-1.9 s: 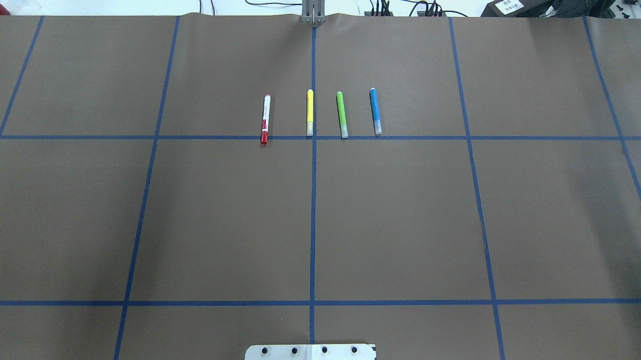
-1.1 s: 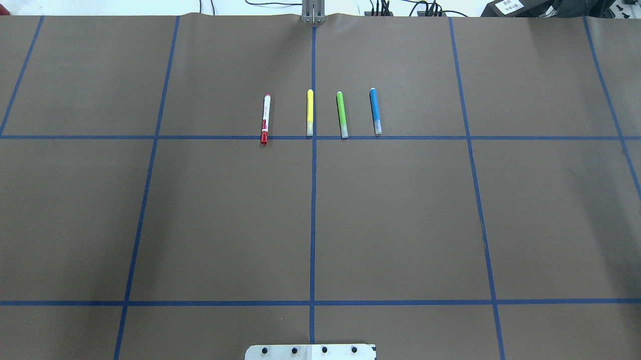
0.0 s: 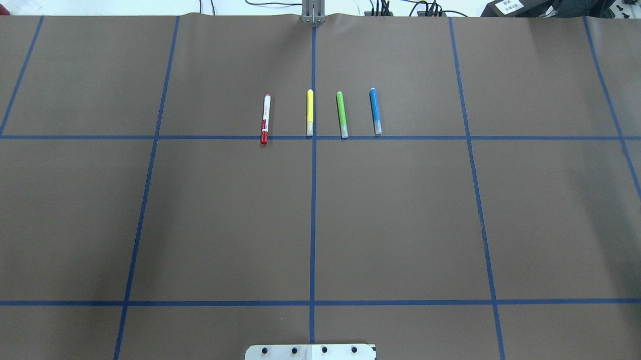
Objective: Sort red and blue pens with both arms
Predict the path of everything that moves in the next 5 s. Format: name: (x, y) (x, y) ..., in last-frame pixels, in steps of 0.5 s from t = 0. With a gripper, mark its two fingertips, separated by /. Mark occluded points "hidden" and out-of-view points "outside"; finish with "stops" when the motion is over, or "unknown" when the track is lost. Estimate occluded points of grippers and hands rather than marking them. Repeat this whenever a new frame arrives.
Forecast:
robot's left gripper: outside outside outside outside outside (65, 48)/(103, 55) (182, 66)/(220, 70) (231, 93)/(267, 95) (252, 116)/(283, 119) (255, 122)/(281, 125) (256, 124)/(277, 127)
robot's right gripper: outside outside outside outside outside outside outside (615, 110)/outside (546, 96)/(583, 97) (515, 92)/(552, 95) (508, 93)/(544, 95)

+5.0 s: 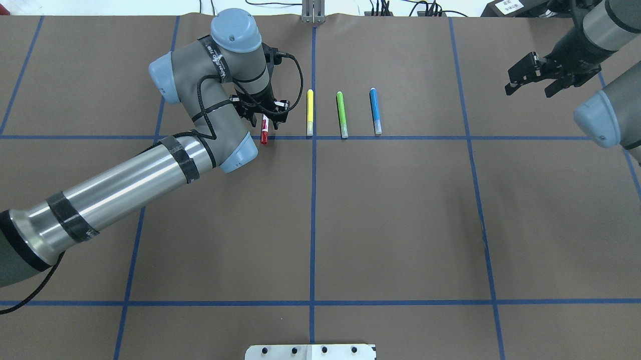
red and white marker pen: (265, 119) (265, 119) (265, 119) (265, 119) (262, 108) (244, 90) (216, 72) (199, 67) stops
robot's left gripper: (256, 124)/(277, 127) (255, 127)/(273, 129) (256, 128)/(270, 130) (259, 131)/(272, 133) (263, 129)/(268, 129) (243, 102)/(249, 101) (208, 87)/(214, 86) (194, 84)/(200, 84) stops
robot's right gripper: (508, 93)/(544, 95) (506, 93)/(543, 96) (506, 93)/(543, 95) (507, 94)/(544, 96) (507, 93)/(544, 96) (498, 89)/(535, 91) (439, 93)/(477, 93) (387, 100)/(422, 100) (372, 109)/(404, 108) (370, 118)/(396, 117) (367, 124)/(391, 123)

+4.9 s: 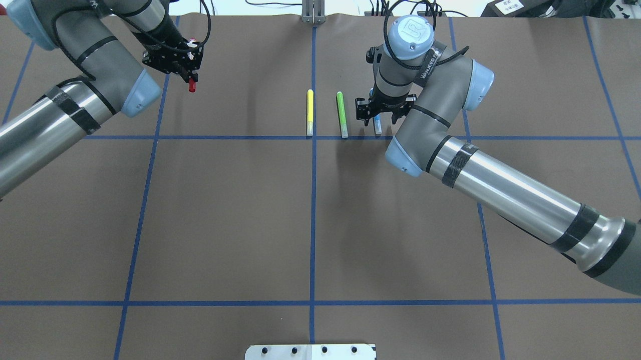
red and white marker pen: (195, 64) (195, 64) (195, 64) (195, 64) (195, 64) (190, 68) (136, 64) (80, 58) (51, 53) hidden hidden
blue pen: (376, 111) (376, 111) (376, 111) (376, 111) (376, 108) (377, 85) (435, 95) (494, 103) (562, 118) (611, 132) hidden
robot's left gripper: (191, 82)/(197, 81) (190, 82)/(196, 81) (190, 82)/(197, 81) (191, 82)/(197, 81) (191, 82)/(197, 81) (183, 86)/(190, 85) (139, 83)/(146, 83) (78, 74)/(85, 75) outside outside outside
robot's right gripper: (367, 123)/(393, 122) (367, 125)/(389, 124) (370, 126)/(388, 125) (372, 127)/(387, 126) (374, 125)/(380, 124) (375, 103)/(381, 103) (426, 111)/(433, 110) (495, 120)/(502, 118) (573, 135)/(580, 131) outside outside

